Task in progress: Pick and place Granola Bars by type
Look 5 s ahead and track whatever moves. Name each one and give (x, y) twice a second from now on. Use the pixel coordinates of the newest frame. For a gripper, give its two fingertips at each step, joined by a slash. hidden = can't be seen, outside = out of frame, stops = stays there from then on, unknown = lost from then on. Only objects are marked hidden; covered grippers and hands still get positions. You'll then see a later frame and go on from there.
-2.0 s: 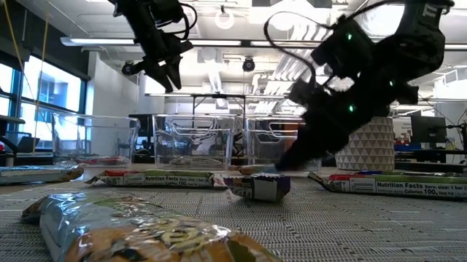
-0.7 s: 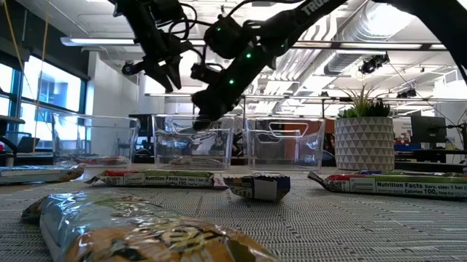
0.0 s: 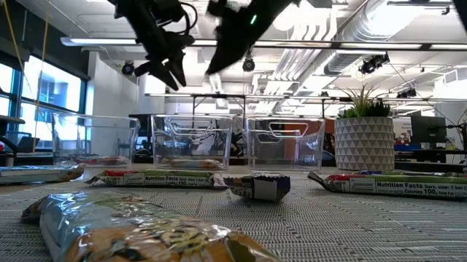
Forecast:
blue and orange granola bar: (35, 175) (35, 175) (35, 175) (35, 175) (35, 175) (35, 175) (47, 156) (77, 108) (198, 76) (196, 133) (196, 154)
robot's left gripper: (178, 89)/(185, 86) (166, 78)/(173, 70) (84, 51)/(87, 41) (82, 71)/(81, 65) (55, 95)/(53, 93) (25, 149)/(20, 157) (21, 186)/(21, 195) (96, 116)/(97, 117) (203, 80)/(206, 80) (196, 133)/(199, 133) (200, 145)/(207, 147)
robot's right gripper: (208, 71)/(211, 70) (260, 26)/(261, 28) (260, 29)/(261, 31) (258, 28)/(260, 30) (258, 28)/(259, 30) (260, 29)/(262, 32) (260, 29)/(262, 32) (260, 30)/(262, 32) (301, 43)/(298, 46) (313, 42)/(310, 45) (314, 42)/(310, 45)

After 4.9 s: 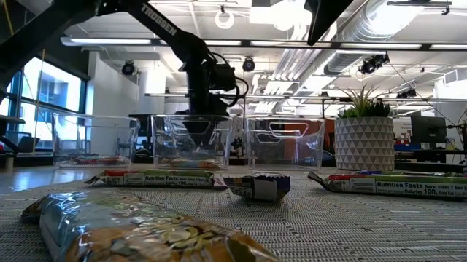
purple granola bar: (409, 176) (409, 176) (409, 176) (409, 176) (403, 176) (392, 175) (387, 175) (387, 175) (386, 175) (374, 138) (326, 104)
green and red granola bar: (398, 186) (398, 186) (398, 186) (398, 186) (392, 186) (381, 186) (374, 186) (374, 186) (360, 185) (368, 187) (379, 188)
purple granola bar: (258, 187) (258, 187) (258, 187) (258, 187) (249, 187) (231, 188) (220, 188) (220, 188) (207, 188) (214, 188) (225, 188)
green and red granola bar: (157, 179) (157, 179) (157, 179) (157, 179) (146, 179) (123, 180) (105, 180) (105, 180) (93, 180) (107, 179) (121, 179)
blue and orange granola bar: (139, 231) (139, 231) (139, 231) (139, 231) (110, 231) (55, 231) (26, 231) (26, 231) (12, 232) (15, 230) (23, 228)
grey woven placemat: (252, 213) (252, 213) (252, 213) (252, 213) (246, 213) (233, 213) (226, 214) (226, 214) (217, 214) (222, 214) (228, 214)
robot's left gripper: (199, 145)/(205, 147) (202, 110)/(210, 105) (206, 34)/(212, 27) outside outside stops
robot's right gripper: (314, 42)/(310, 45) (314, 41)/(310, 44) (343, 36)/(337, 43) (421, 148)/(416, 150) (383, 175)/(384, 176) (367, 173)/(365, 175) (370, 171)/(361, 173) (368, 168)/(354, 167) (362, 204)/(348, 193) (376, 169)/(368, 169) (288, 55)/(289, 55)

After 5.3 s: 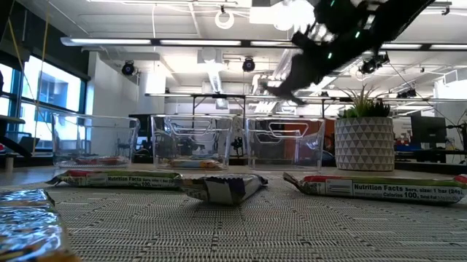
purple granola bar: (285, 95) (273, 135) (270, 162) stops
green and red granola bar: (379, 188) (379, 188) (379, 188) (379, 188) (379, 188) (379, 190) (379, 191) (370, 189) (341, 162) (288, 98) (253, 55)
green and red granola bar: (121, 179) (121, 179) (121, 179) (121, 179) (121, 179) (119, 179) (118, 179) (111, 179) (110, 180) (120, 180) (126, 180)
blue and orange granola bar: (23, 228) (23, 228) (23, 228) (23, 228) (23, 228) (16, 228) (15, 228) (10, 228) (13, 229) (27, 229) (35, 229)
robot's right gripper: (274, 92)/(275, 92) (268, 123)/(271, 123) (292, 48)/(286, 56) (342, 98)/(326, 106) (383, 151)/(352, 154) (376, 178)/(342, 173) (384, 159)/(347, 160) (360, 220)/(328, 201) (345, 148)/(331, 149) (258, 57)/(258, 58) (244, 51)/(244, 53)

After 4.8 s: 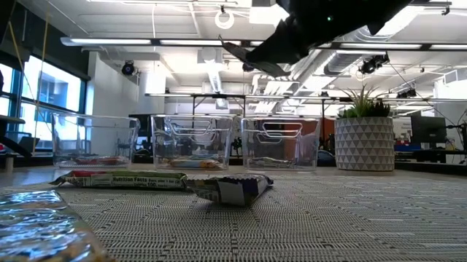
green and red granola bar: (255, 59) (250, 51) (249, 50) (245, 43) (243, 44) (235, 47) (215, 31) (156, 11) (75, 51) (82, 128) (89, 158)
robot's left gripper: outside (214, 26)/(225, 19) (228, 50)/(239, 45) (236, 47)/(248, 39) (240, 43)/(242, 41) (237, 45)/(239, 43) (215, 31)/(217, 29) outside (75, 51)/(79, 50) (83, 105)/(92, 105) (108, 77)/(120, 74)
robot's right gripper: (247, 56)/(247, 58) (243, 50)/(244, 51) (244, 51)/(245, 51) (242, 43)/(243, 43) (241, 38)/(242, 38) (242, 33)/(246, 30) (260, 28)/(265, 23) (293, 38)/(297, 32) (294, 41)/(297, 36) (292, 39)/(293, 36) (288, 29)/(287, 29)

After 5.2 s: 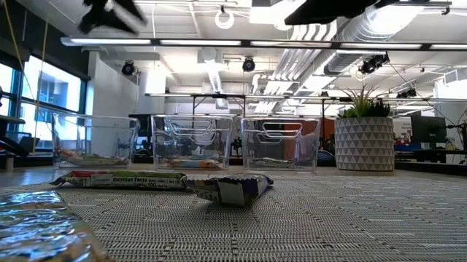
purple granola bar: (231, 188) (231, 188) (240, 185) (248, 181) (240, 186) (232, 188) (242, 134) (274, 73) (285, 87) (277, 143) (274, 164)
green and red granola bar: (126, 180) (126, 180) (126, 180) (125, 180) (125, 180) (120, 180) (138, 179) (147, 178) stops
blue and orange granola bar: (35, 229) (35, 229) (33, 229) (30, 229) (30, 229) (21, 229) (61, 228) (82, 228) stops
grey woven placemat: (233, 214) (233, 214) (233, 214) (232, 214) (232, 214) (227, 214) (239, 213) (245, 213) stops
robot's left gripper: (139, 35)/(147, 26) (166, 24)/(172, 13) (171, 34)/(177, 24) stops
robot's right gripper: (294, 15)/(286, 19) (268, 72)/(251, 73) (253, 124)/(216, 118) (256, 185)/(214, 172) (270, 191)/(229, 180) (258, 203)/(228, 192) (250, 165)/(233, 159) (271, 60)/(265, 55) (274, 79)/(274, 79) (270, 128)/(270, 126) (261, 72)/(259, 72)

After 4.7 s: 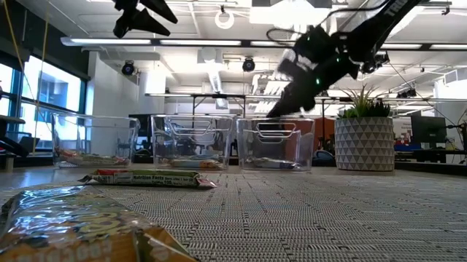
green and red granola bar: (147, 178) (147, 178) (147, 178) (147, 178) (148, 178) (148, 178) (149, 178) (143, 145) (131, 92) (121, 79) (107, 100)
blue and orange granola bar: (82, 228) (82, 228) (82, 228) (82, 228) (86, 228) (96, 228) (105, 228) (112, 228) (116, 228) stops
robot's left gripper: (171, 33)/(177, 23) (178, 25)/(179, 11) (192, 38)/(186, 17) (181, 129)/(177, 120) (165, 170)/(159, 165) (157, 191)/(148, 192) (160, 190)/(152, 190) (171, 163)/(166, 160) (152, 96)/(147, 94) (144, 81)/(142, 84) (114, 99)/(117, 104)
robot's right gripper: (267, 116)/(267, 114) (266, 57)/(262, 57) (283, 50)/(274, 54) (288, 51)/(277, 55) (292, 57)/(281, 61) (295, 60)/(283, 63) (295, 60)/(283, 63) (295, 60)/(283, 64) (295, 60)/(284, 64) (294, 58)/(282, 62) (292, 56)/(280, 60)

